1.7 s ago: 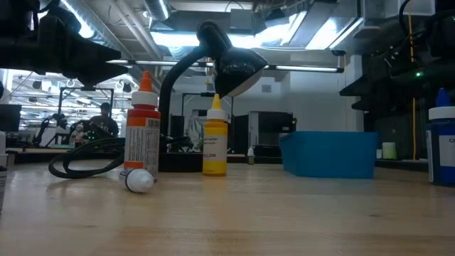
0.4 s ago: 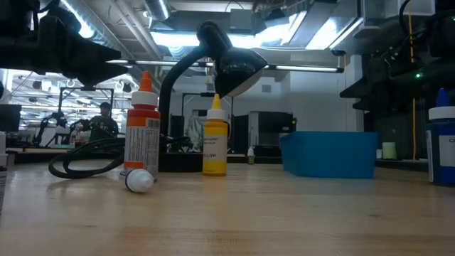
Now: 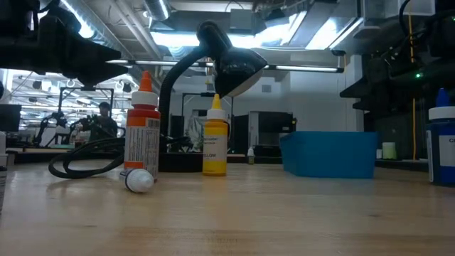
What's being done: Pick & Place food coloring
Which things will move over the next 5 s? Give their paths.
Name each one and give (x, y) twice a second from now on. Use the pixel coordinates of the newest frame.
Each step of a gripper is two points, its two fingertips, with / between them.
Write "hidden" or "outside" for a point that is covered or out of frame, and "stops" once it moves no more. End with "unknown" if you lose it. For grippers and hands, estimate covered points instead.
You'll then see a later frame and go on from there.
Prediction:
robot's right gripper: (337, 92)/(350, 102) (337, 93)/(351, 102) (337, 93)/(351, 102) (337, 84)/(350, 94) (332, 63)/(350, 68) (313, 63)/(332, 68) (309, 94)/(328, 95) (309, 126)/(327, 125) (313, 143)/(331, 141) (311, 152)/(329, 151) (314, 152)/(326, 152)

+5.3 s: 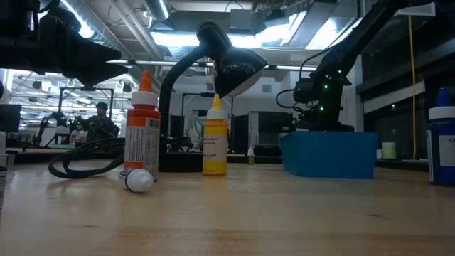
small dark food coloring bottle: hidden hidden hidden (337, 102) (342, 90) (349, 108) hidden hidden hidden hidden hidden
robot's right gripper: (316, 152)/(324, 152) (317, 152)/(320, 152) (320, 125)/(323, 125) (335, 86)/(337, 87) (335, 71)/(336, 73) (346, 106)/(347, 107) (344, 135)/(345, 136) (348, 145)/(348, 146) (350, 147)/(349, 148) (349, 151)/(348, 151) (348, 144)/(346, 145)

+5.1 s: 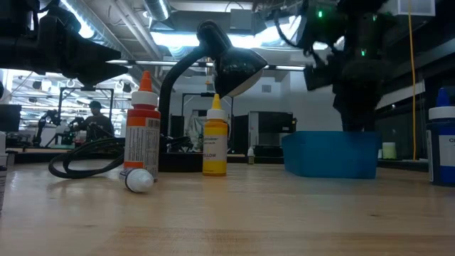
small blue food coloring bottle: hidden hidden hidden hidden hidden hidden hidden hidden hidden (293, 130) (316, 90)
robot's right gripper: (346, 132)/(344, 134) (327, 74)/(325, 76) (297, 72)/(304, 71) (285, 105)/(297, 105) (281, 132)/(293, 133) (280, 146)/(293, 146) (279, 149)/(292, 150) (283, 150)/(292, 150) (286, 149)/(289, 149) (290, 120)/(293, 120) (313, 80)/(316, 81)

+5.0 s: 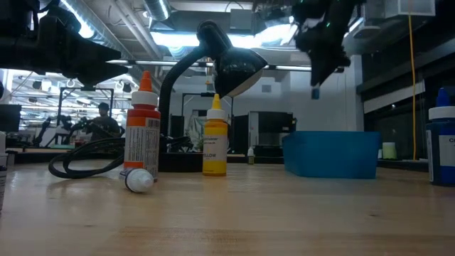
small blue food coloring bottle: (316, 90) (334, 78) hidden hidden hidden hidden hidden hidden hidden hidden hidden
robot's right gripper: (313, 80)/(316, 81) (332, 76)/(333, 77) (334, 107)/(335, 108) (342, 137)/(342, 137) (342, 147)/(342, 148) (342, 144)/(343, 145) (318, 121)/(320, 120) (299, 106)/(307, 105) (288, 88)/(295, 89) (268, 106)/(270, 106) (265, 130)/(264, 131)

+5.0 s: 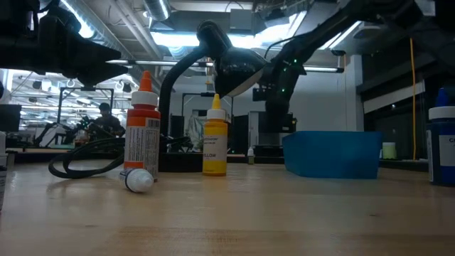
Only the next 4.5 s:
small green food coloring bottle: (251, 156) (251, 156) (251, 156) (251, 156) (251, 156) (251, 156) (254, 156) (261, 149) (274, 126) (296, 97)
robot's right gripper: (265, 130)/(264, 131) (257, 138)/(256, 139) (253, 144)/(251, 145) (251, 147)/(250, 148) (251, 147)/(250, 148) (249, 147)/(249, 147) (252, 150)/(251, 150) (261, 140)/(261, 140) (271, 116)/(271, 116) (292, 85)/(293, 87)

